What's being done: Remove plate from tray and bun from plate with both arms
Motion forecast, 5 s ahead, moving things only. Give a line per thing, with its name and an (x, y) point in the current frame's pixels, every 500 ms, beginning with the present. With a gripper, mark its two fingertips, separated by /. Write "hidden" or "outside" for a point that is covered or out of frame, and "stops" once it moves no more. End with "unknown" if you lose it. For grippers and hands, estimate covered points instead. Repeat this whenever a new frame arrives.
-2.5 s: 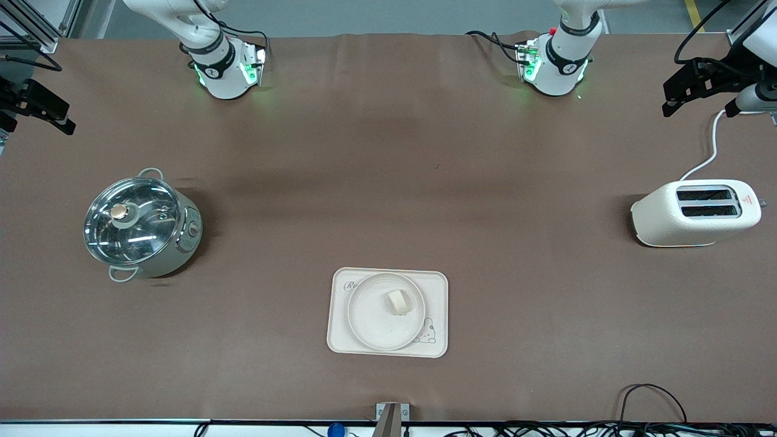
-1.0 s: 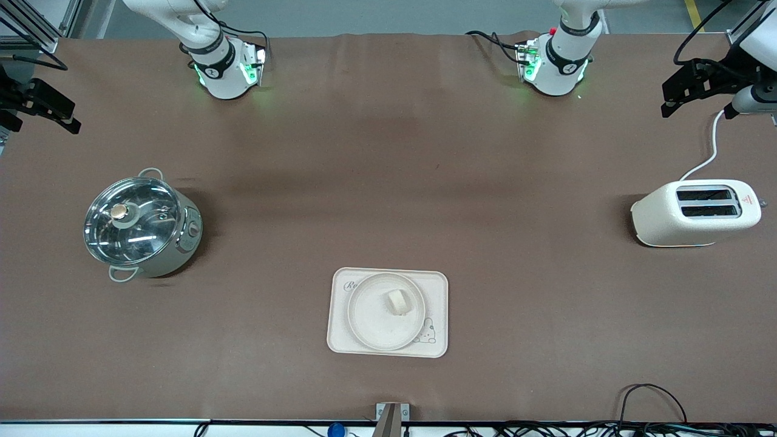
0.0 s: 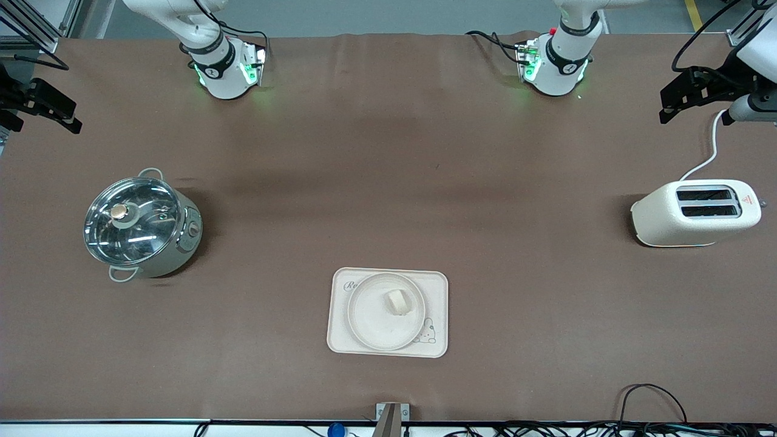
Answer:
round white plate: (386, 311) (386, 311) (386, 311) (386, 311) (386, 311) (386, 311) (386, 311) (386, 311) (389, 311) (395, 311) (402, 311)
small pale bun: (397, 302) (397, 302) (397, 302) (397, 302) (397, 302) (397, 302) (397, 302) (397, 302) (399, 302) (406, 302) (413, 301)
robot's left gripper: (664, 119)/(721, 121) (664, 120)/(721, 121) (664, 120)/(721, 121) (663, 122)/(720, 123) (666, 125)/(723, 126) (656, 139)/(711, 140) (655, 146)/(709, 146) (655, 154)/(707, 154) (657, 153)/(710, 153) (623, 154)/(675, 157) (568, 164)/(617, 167)
robot's right gripper: (23, 127)/(77, 129) (23, 127)/(77, 129) (65, 145)/(113, 144) (206, 228)/(243, 231) (291, 270)/(321, 279) (329, 297)/(356, 307) (335, 306)/(357, 312) (339, 308)/(355, 311) (344, 310)/(355, 312) (358, 311)/(360, 311) (363, 312)/(364, 312)

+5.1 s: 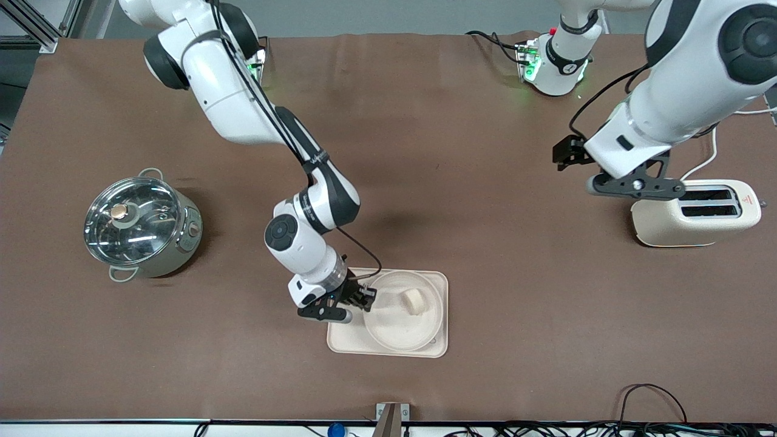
round white plate: (403, 311) (401, 269) (397, 241) (397, 233) stops
small pale bun: (414, 301) (413, 260) (409, 232) (409, 225) (408, 226) (408, 226) (408, 226) (410, 228) hidden hidden hidden
robot's left gripper: (560, 167)/(608, 171) (494, 183)/(538, 187) (440, 193)/(480, 189) (414, 204)/(448, 195) (400, 210)/(429, 197) (393, 225)/(415, 210) (396, 229)/(416, 215) (401, 227)/(406, 224) (443, 241)/(447, 238) (525, 264)/(530, 259) (548, 275)/(558, 266)
robot's right gripper: (367, 308)/(369, 308) (365, 269)/(367, 269) (363, 239)/(364, 239) (364, 235)/(365, 235) (357, 237)/(367, 236) (344, 235)/(369, 237) (259, 245)/(292, 245) (168, 240)/(207, 239) (121, 216)/(166, 216) (47, 172)/(100, 173) outside/(44, 139)

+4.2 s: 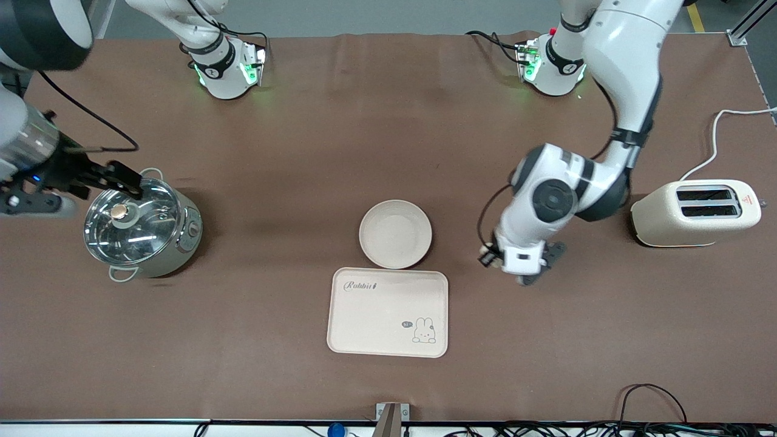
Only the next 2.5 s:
robot's left gripper: (487, 256)/(492, 252) (547, 269)/(552, 264) (544, 281)/(561, 268) (576, 277)/(609, 263) (633, 210)/(682, 203) (668, 127)/(724, 126)
robot's right gripper: (90, 195)/(139, 196) (12, 154)/(67, 155) outside/(42, 139) (1, 139)/(53, 140) stops

